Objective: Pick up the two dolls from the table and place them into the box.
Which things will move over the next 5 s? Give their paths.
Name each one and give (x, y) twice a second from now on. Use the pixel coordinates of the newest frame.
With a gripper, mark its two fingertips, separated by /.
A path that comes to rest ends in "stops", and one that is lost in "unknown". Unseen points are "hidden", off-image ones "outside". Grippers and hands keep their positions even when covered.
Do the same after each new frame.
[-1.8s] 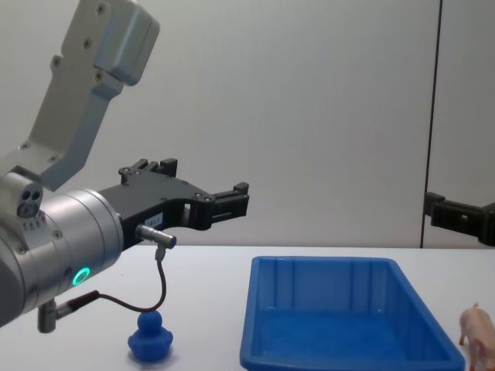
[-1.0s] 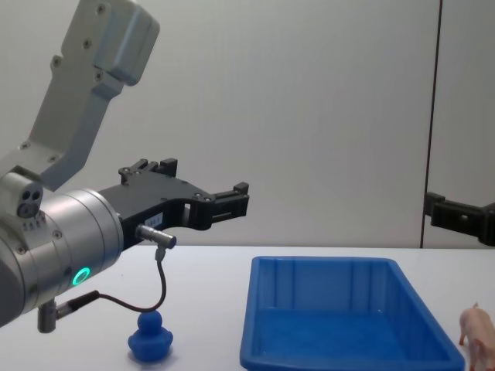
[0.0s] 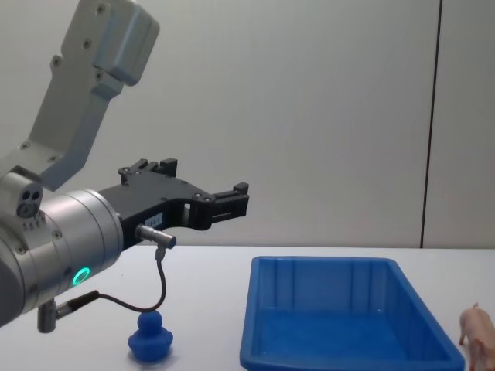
brown toy lion: hidden hidden hidden hidden hidden hidden hidden hidden (381, 275) (329, 323) (317, 324)
right gripper: outside outside outside outside outside outside outside outside (409, 250)/(444, 241) (402, 249)/(453, 236) (428, 256)/(480, 240)

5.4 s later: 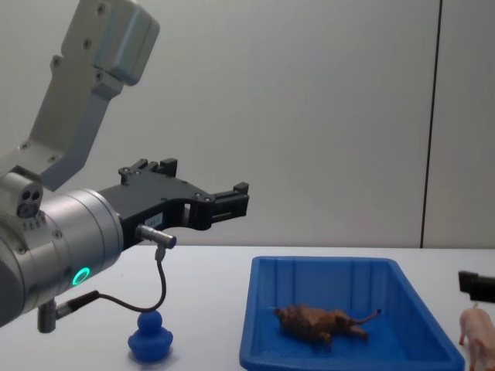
pink toy pig: (480, 336) (480, 336) (478, 332) (475, 328) (473, 323) (441, 282) (409, 241) (381, 259) (362, 343) stops
right gripper: (465, 281)/(493, 266) (469, 322)/(493, 306) (470, 332)/(493, 318) (471, 335)/(493, 322) (472, 338)/(493, 326) (440, 297)/(465, 286) (408, 256)/(436, 245) (376, 234)/(413, 221) (359, 235)/(412, 217) (401, 216)/(459, 198) (444, 214)/(493, 197)

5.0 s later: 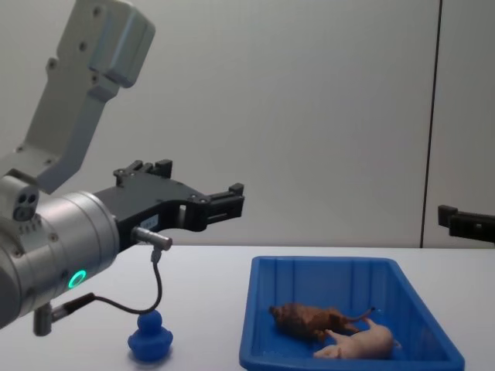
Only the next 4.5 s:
blue rubber duck: (150, 337) (150, 337) (150, 337) (150, 337) (150, 337) (155, 325) (159, 314) (174, 290) (241, 237) (286, 292)
left gripper: (166, 166)/(237, 192) (135, 191)/(207, 216) (125, 250)/(191, 273) (121, 294)/(182, 315) (120, 317)/(177, 339) (129, 310)/(181, 328) (139, 303)/(185, 318) (157, 283)/(198, 294) (223, 231)/(266, 242) (271, 201)/(327, 218)
right gripper: (444, 214)/(493, 197) (456, 214)/(493, 198) (459, 213)/(493, 198) stops

